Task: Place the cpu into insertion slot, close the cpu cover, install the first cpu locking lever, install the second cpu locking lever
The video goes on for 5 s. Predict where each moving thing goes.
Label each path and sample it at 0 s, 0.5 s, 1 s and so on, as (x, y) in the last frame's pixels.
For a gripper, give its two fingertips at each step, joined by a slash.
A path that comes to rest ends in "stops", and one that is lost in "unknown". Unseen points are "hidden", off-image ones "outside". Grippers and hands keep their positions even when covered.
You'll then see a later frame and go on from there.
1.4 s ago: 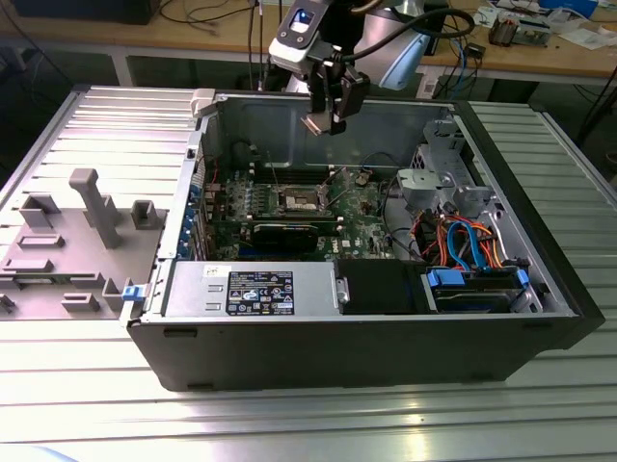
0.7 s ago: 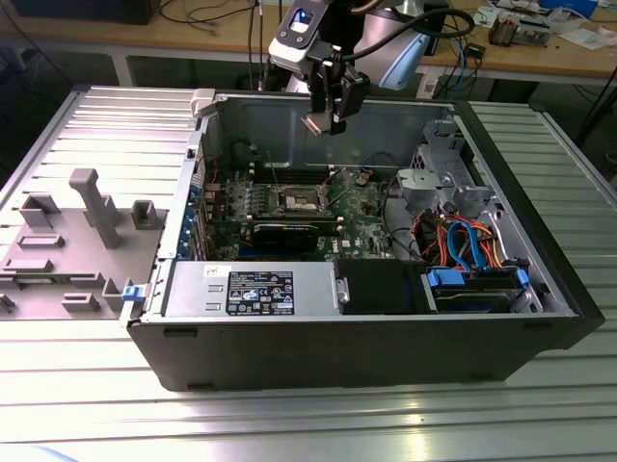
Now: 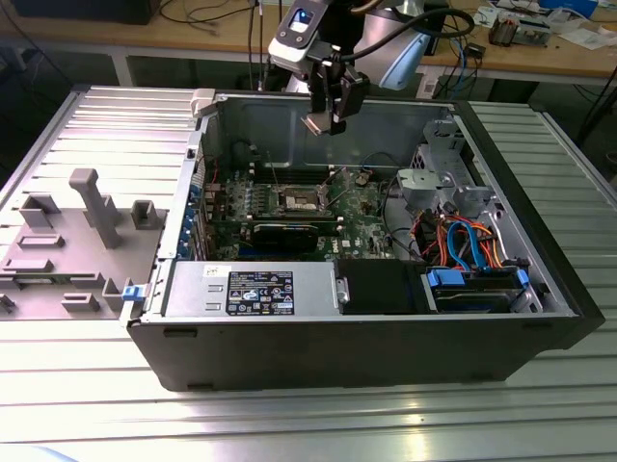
silver CPU chip: (320, 122) (320, 122) (320, 123) (320, 123) (320, 123) (320, 123) (320, 123) (320, 127) (319, 131) (319, 136) (317, 141)
gripper: (334, 133)/(319, 116) (334, 133)/(319, 116) (334, 133)/(320, 116) (334, 133)/(320, 116) (334, 133)/(320, 116) (334, 134)/(320, 117) (334, 134)/(320, 117) (334, 136)/(320, 118) (333, 141)/(320, 123) (331, 148)/(321, 130) (327, 153)/(320, 134)

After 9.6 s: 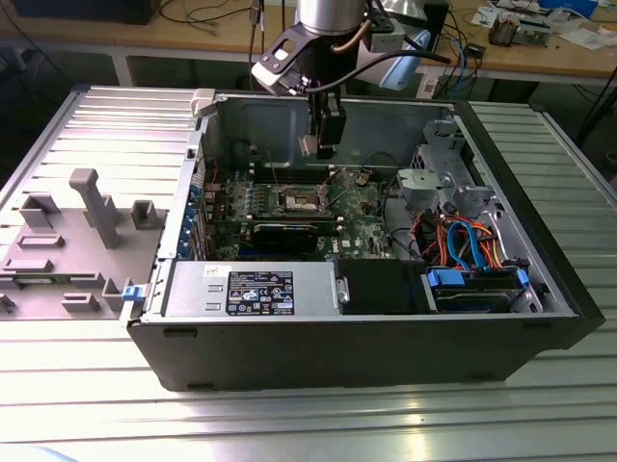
silver CPU chip: (314, 144) (314, 145) (314, 146) (313, 148) (313, 150) (312, 152) (312, 152) (312, 153) (312, 155) stops
gripper: (323, 157)/(318, 139) (323, 158)/(318, 139) (323, 159)/(318, 140) (323, 159)/(318, 141) (322, 162)/(318, 144) (321, 164)/(318, 145) (321, 164)/(318, 146) (321, 164)/(318, 146) (321, 166)/(318, 148) (321, 170)/(317, 151) (320, 172)/(317, 154)

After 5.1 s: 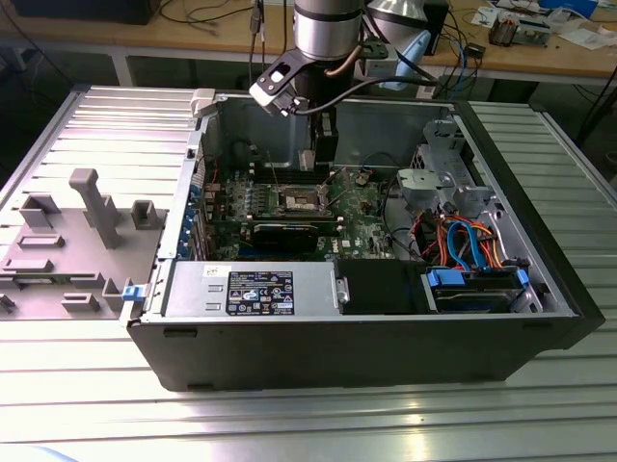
silver CPU chip: (312, 160) (312, 160) (312, 161) (311, 162) (310, 167) (309, 169) stops
gripper: (320, 172)/(317, 154) (320, 173)/(317, 154) (320, 173)/(317, 154) (320, 174)/(317, 155) (317, 178)/(315, 159) (316, 181)/(314, 163) stops

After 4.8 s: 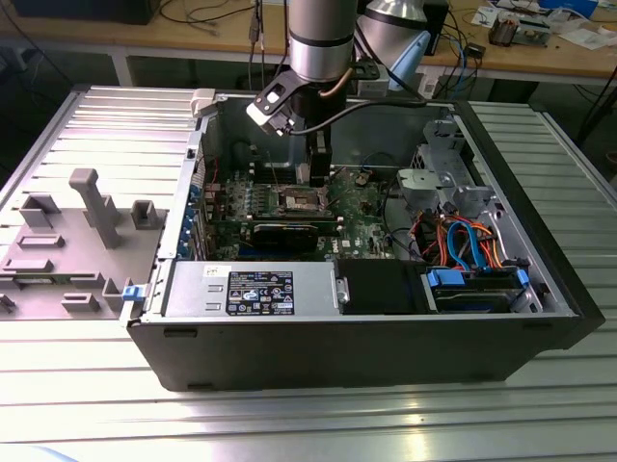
silver CPU chip: (308, 173) (308, 175) (307, 177) (307, 179) (306, 180) (306, 180) (306, 181) (306, 182) stops
gripper: (316, 185)/(314, 166) (316, 185)/(313, 167) (316, 185)/(313, 167) (315, 189)/(313, 171) (313, 192)/(311, 174) (313, 192)/(311, 174) (313, 192)/(311, 174) (313, 192)/(311, 174) (313, 195)/(311, 176) stops

